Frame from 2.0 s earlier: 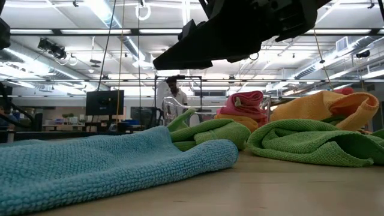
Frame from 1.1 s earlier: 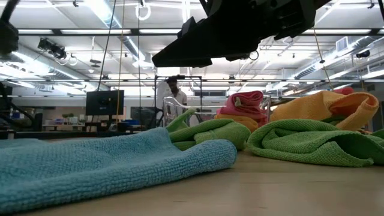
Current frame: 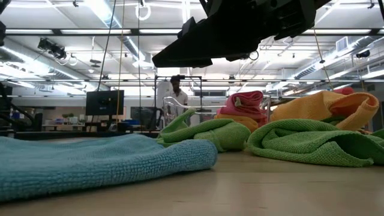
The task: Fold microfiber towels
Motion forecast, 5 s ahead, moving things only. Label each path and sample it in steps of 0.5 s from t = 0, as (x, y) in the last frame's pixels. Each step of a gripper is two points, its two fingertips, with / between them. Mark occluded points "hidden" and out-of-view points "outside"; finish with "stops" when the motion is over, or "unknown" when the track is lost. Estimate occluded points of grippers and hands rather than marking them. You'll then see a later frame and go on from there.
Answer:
robot's right gripper: (166, 53)/(155, 61) (166, 53)/(155, 61) (166, 52)/(155, 61) (157, 49)/(148, 58) (140, 97)/(142, 100) (126, 129)/(130, 127) (131, 141)/(133, 139) (134, 141)/(134, 140) (134, 126)/(134, 126) (138, 131)/(139, 130) (147, 110)/(148, 108)

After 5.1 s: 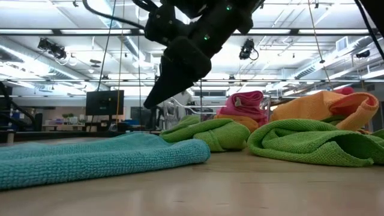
blue microfiber towel: (80, 159) (80, 159) (80, 159) (80, 159) (78, 160) (78, 160) (78, 160) (78, 160) (76, 157) (70, 145) (72, 146)
robot's left gripper: outside outside outside outside outside outside outside outside outside (55, 126)/(54, 126) (57, 143)/(54, 143)
robot's right gripper: (146, 106)/(147, 105) (144, 103)/(145, 102) (143, 102)/(145, 101) (142, 100)/(142, 99) (123, 63)/(122, 69) (92, 10)/(100, 31) outside/(63, 23) outside/(74, 31) (86, 9)/(110, 40) (118, 12)/(133, 40) outside/(148, 26)

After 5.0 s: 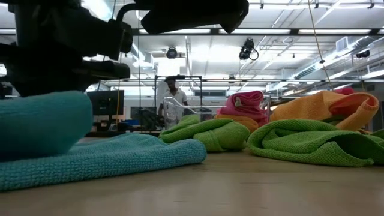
blue microfiber towel: (72, 146) (73, 149) (73, 149) (73, 149) (73, 149) (74, 152) (76, 155) (76, 156) (74, 151) (74, 142) (80, 131)
robot's left gripper: (57, 143)/(54, 143) (66, 118)/(12, 124) outside outside outside outside outside outside outside outside (19, 79)/(13, 78)
robot's right gripper: outside/(148, 26) (139, 1)/(150, 29) (184, 49)/(185, 57) (183, 44)/(184, 54) (174, 34)/(178, 48) outside/(160, 18) outside/(136, 34) (89, 79)/(126, 85) (98, 125)/(127, 121) (122, 152)/(143, 140) (157, 86)/(166, 87)

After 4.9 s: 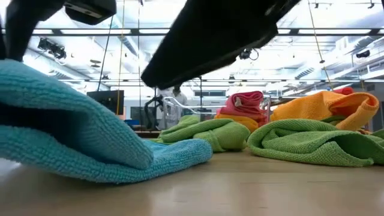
blue microfiber towel: (78, 133) (89, 121) (112, 122) (128, 131) (140, 140) (140, 143) (140, 143) (135, 142) (91, 142) (65, 144) (66, 146)
robot's left gripper: (14, 78)/(6, 77) (64, 87)/(59, 86) (109, 92)/(107, 92) (127, 96)/(126, 96) (146, 111)/(135, 112) (107, 101)/(62, 97) (114, 87)/(79, 80) (27, 82)/outside outside outside (92, 77)/(67, 76)
robot's right gripper: (149, 83)/(160, 86) (171, 53)/(178, 61) (203, 44)/(203, 54) outside/(224, 18) outside/(229, 14) (240, 72)/(234, 71) (209, 105)/(205, 99) (216, 156)/(209, 142) (159, 152)/(160, 139) (159, 100)/(155, 94) (161, 132)/(158, 119)

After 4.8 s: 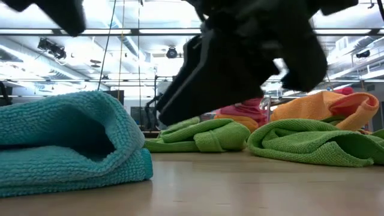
blue microfiber towel: (66, 146) (66, 146) (66, 146) (66, 146) (66, 146) (66, 146) (66, 146) (66, 147) (66, 153) (69, 157) (71, 146)
robot's left gripper: (88, 38)/(42, 14) (108, 110)/(99, 118) (101, 124)/(95, 128) (93, 110)/(88, 112) (33, 63)/outside outside (5, 101)/outside (13, 104)/outside (55, 124)/(11, 139) (28, 112)/outside (5, 86)/outside
robot's right gripper: (164, 123)/(160, 112) (168, 136)/(162, 121) (180, 121)/(169, 110) (156, 99)/(148, 94) (147, 94)/(141, 92) (144, 94)/(142, 94) (124, 47)/(121, 47) (107, 89)/(92, 60) (96, 185)/(78, 136) (108, 182)/(98, 163) (106, 178)/(105, 175)

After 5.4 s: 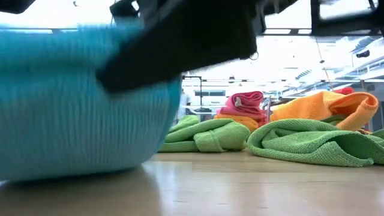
blue microfiber towel: (77, 102) (76, 105) (80, 118) (84, 132) (88, 145) (88, 145) (96, 145) (91, 145) (97, 151) (101, 146) (106, 136)
robot's left gripper: outside (8, 84)/outside (6, 86)/outside outside outside (70, 80)/(50, 82) (58, 120)/(39, 127) (50, 122)/(33, 129) (44, 147)/(23, 158) (27, 139)/(4, 148) (21, 102)/outside
robot's right gripper: (101, 73)/(99, 73) (107, 63)/(106, 64) (115, 94)/(113, 96) (107, 123)/(106, 124) (112, 133)/(111, 135) (112, 130)/(112, 134) (124, 101)/(122, 109) (106, 72)/(102, 79) (144, 142)/(138, 138) (143, 134)/(139, 132) (140, 90)/(136, 94)

